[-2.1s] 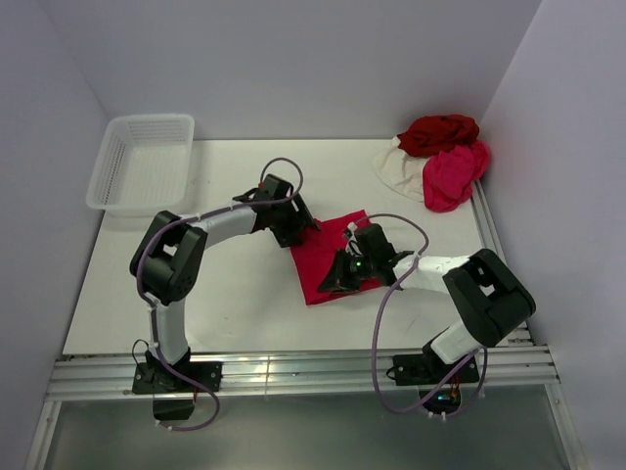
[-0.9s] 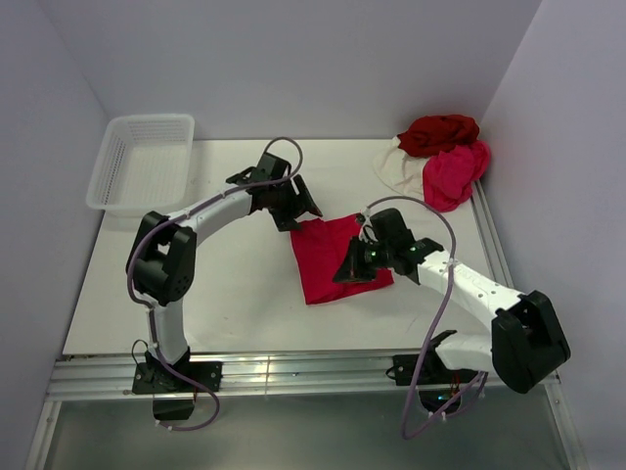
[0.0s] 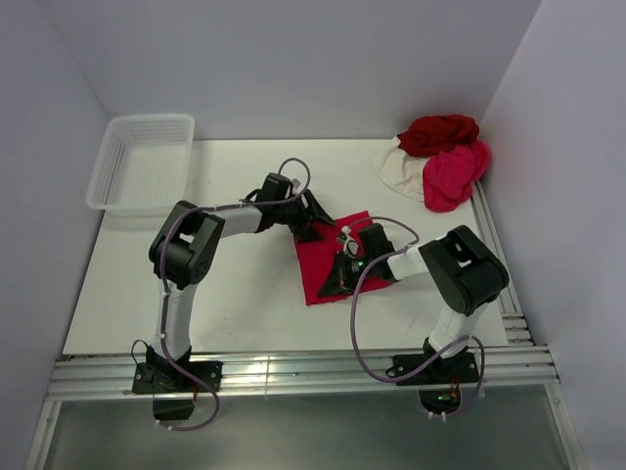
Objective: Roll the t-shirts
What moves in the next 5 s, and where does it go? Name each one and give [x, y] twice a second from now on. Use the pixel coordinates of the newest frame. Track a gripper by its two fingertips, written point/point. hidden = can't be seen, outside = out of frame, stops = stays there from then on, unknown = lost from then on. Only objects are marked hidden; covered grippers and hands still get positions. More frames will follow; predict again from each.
folded red t-shirt: [338, 258] [338, 258] [338, 258] [340, 258] [342, 258] [341, 261] [336, 271] [332, 278] stops
robot's left gripper: [323, 238]/[335, 225] [310, 224]/[327, 207] [237, 241]/[254, 219] [229, 262]/[248, 240] [227, 269]/[246, 247] [227, 269]/[246, 248] [231, 266]/[249, 245] [258, 260]/[278, 243] [279, 256]/[299, 242] [288, 246]/[309, 238] [278, 251]/[304, 244]
robot's right gripper: [319, 294]/[319, 294] [313, 259]/[324, 259] [294, 266]/[322, 259] [294, 265]/[311, 257] [310, 264]/[319, 260] [313, 270]/[313, 270] [302, 280]/[302, 280] [298, 280]/[298, 280] [304, 280]/[304, 280] stops

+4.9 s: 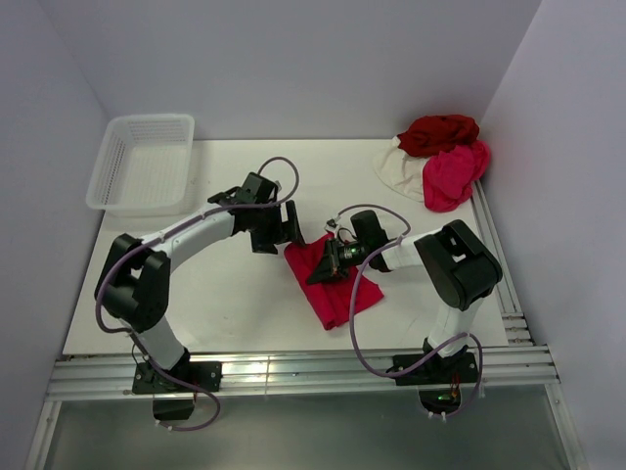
folded red t-shirt: [332, 279] [332, 279] [333, 279] [334, 280] [334, 280] [331, 280] [331, 280] [330, 281] [326, 285] [322, 290] [320, 292]
robot's left gripper: [278, 251]/[304, 244] [291, 264]/[319, 258] [285, 265]/[305, 261] [291, 264]/[298, 263] [296, 264]/[298, 264] [294, 263]/[295, 263] [294, 263]/[295, 263] [294, 264]/[295, 264] [288, 270]/[289, 270] [286, 270]/[290, 271] [274, 234]/[292, 231]
robot's right gripper: [308, 282]/[308, 282] [309, 282]/[309, 282] [309, 282]/[309, 282] [310, 283]/[310, 283] [312, 283]/[316, 285] [310, 300]/[328, 299] [300, 307]/[323, 299] [319, 314]/[321, 313] [313, 321]/[313, 321] [308, 324]/[308, 325] [306, 328]/[307, 328]

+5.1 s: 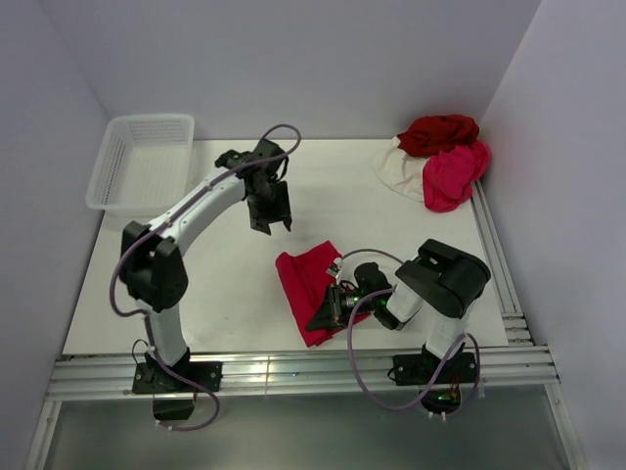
robot's left gripper: [272, 233]/[290, 229] [269, 276]/[278, 270] [285, 269]/[287, 266] [305, 264]/[307, 262] [304, 260]/[308, 258] [285, 257]/[287, 256] [289, 271]/[290, 270] [309, 277]/[309, 277] [315, 278]/[315, 278] [319, 280]/[319, 280] [329, 268]/[330, 268]
robot's right gripper: [306, 329]/[306, 329] [305, 329]/[305, 330] [305, 329]/[305, 330] [305, 329]/[305, 329] [306, 328]/[306, 329] [304, 328]/[304, 329] [303, 328]/[303, 329] [303, 328]/[304, 329] [304, 323]/[310, 326] [316, 314]/[325, 316] [306, 302]/[308, 302]

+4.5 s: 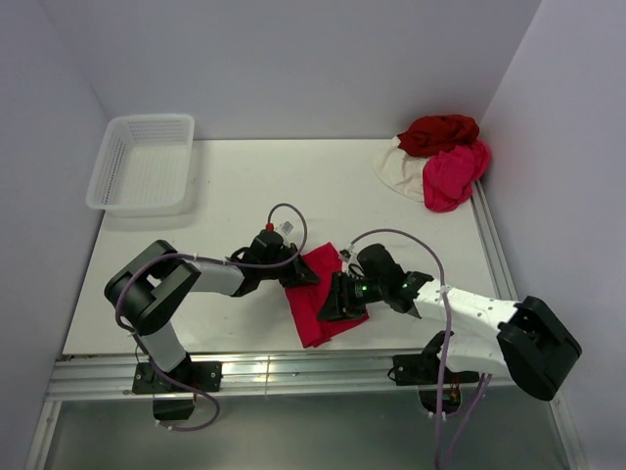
robot's left gripper: [319, 280]/[319, 280] [329, 267]/[330, 267] [326, 253]/[327, 253] [247, 250]/[259, 239] [248, 282]/[259, 270] [250, 281]/[261, 269] [259, 278]/[270, 266] [280, 266]/[301, 251] [275, 270]/[300, 258] [287, 273]/[287, 273] [271, 273]/[271, 273]
robot's right gripper: [316, 317]/[325, 319] [307, 300]/[309, 300] [296, 307]/[307, 305] [268, 332]/[297, 316] [284, 344]/[303, 328] [303, 332]/[303, 332] [312, 326]/[312, 326] [306, 324]/[306, 324] [305, 326]/[305, 326] [304, 326]/[305, 326] [286, 326]/[286, 326]

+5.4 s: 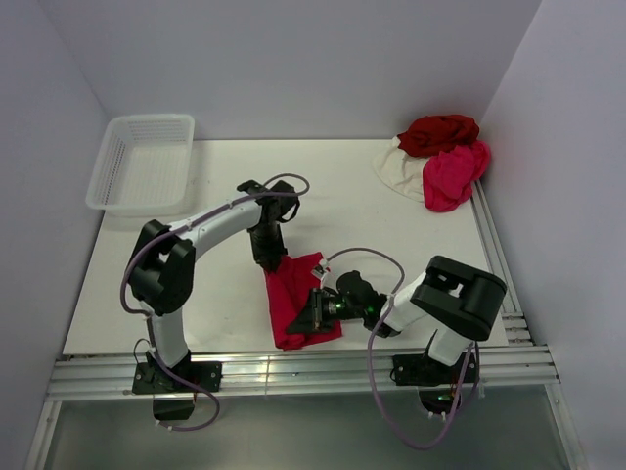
robot's left gripper: [273, 273]/[273, 273] [289, 278]/[289, 278] [285, 276]/[285, 276] [285, 278]/[285, 278] [285, 277]/[285, 277] [284, 276]/[284, 276] [289, 277]/[289, 277] [292, 280]/[292, 280] [293, 282]/[293, 282] [293, 282]/[293, 282] [286, 278]/[299, 276]
robot's right gripper: [287, 331]/[287, 331] [289, 337]/[289, 337] [285, 334]/[297, 335] [301, 305]/[305, 306] [294, 284]/[294, 284] [285, 277]/[285, 277] [283, 277]/[283, 277] [301, 268]/[308, 272] [310, 296]/[310, 296] [290, 333]/[290, 333] [289, 339]/[289, 339]

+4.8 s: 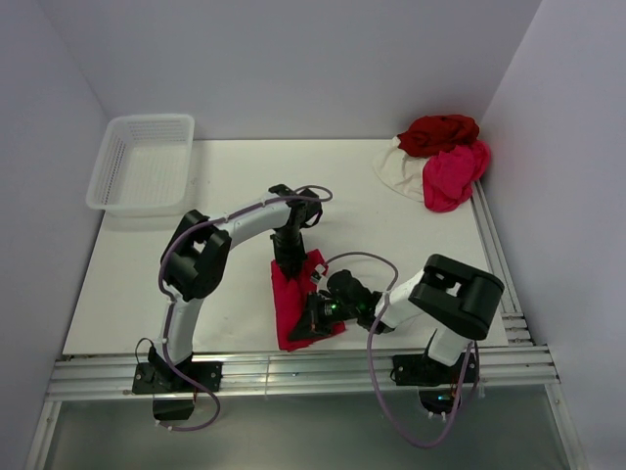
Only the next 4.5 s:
folded red t-shirt: [305, 300] [291, 283] [290, 273] [291, 271] [292, 271] stops
robot's left gripper: [291, 282]/[294, 281] [273, 269]/[286, 266] [266, 247]/[284, 242] [271, 255]/[286, 252] [275, 255]/[289, 252] [278, 257]/[291, 253] [283, 257]/[295, 254] stops
robot's right gripper: [288, 338]/[288, 338] [289, 338]/[289, 338] [293, 341]/[294, 341] [260, 291]/[274, 290] [274, 293]/[293, 291] [280, 293]/[300, 291] [262, 274]/[287, 269] [265, 287]/[288, 278] [268, 287]/[288, 277] [281, 284]/[281, 284]

